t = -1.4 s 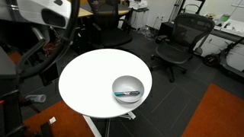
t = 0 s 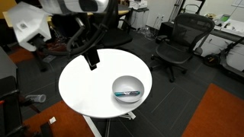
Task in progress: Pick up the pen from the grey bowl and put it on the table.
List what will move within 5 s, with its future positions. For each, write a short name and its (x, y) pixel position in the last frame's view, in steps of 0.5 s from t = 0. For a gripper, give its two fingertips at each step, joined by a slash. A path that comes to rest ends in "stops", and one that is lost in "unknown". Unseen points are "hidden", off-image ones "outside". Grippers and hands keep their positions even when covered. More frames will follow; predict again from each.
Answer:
gripper: (94, 68)/(81, 54) (112, 75)/(102, 61) (123, 83)/(115, 69) (127, 88)/(120, 74) (130, 89)/(125, 75) (133, 91)/(129, 78) (134, 94)/(131, 81) (133, 97)/(131, 84) (132, 99)/(130, 87) (131, 97)/(130, 93) (131, 94)/(130, 91)

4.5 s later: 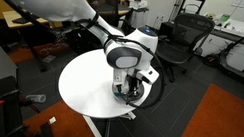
teal-capped marker pen: (127, 94) (128, 90) (128, 79) (119, 70) (103, 64) (94, 62) (91, 61) (92, 61) (93, 61) (92, 61) (91, 61)
gripper: (131, 97)/(130, 94) (131, 93)/(130, 91) (132, 82)/(131, 80) (124, 71)/(123, 69) (108, 65)/(107, 64) (98, 63)/(97, 61) (95, 60)/(94, 59) (97, 61)/(95, 60) (98, 60)/(94, 58) (101, 53)/(92, 50) (102, 46)/(92, 43)

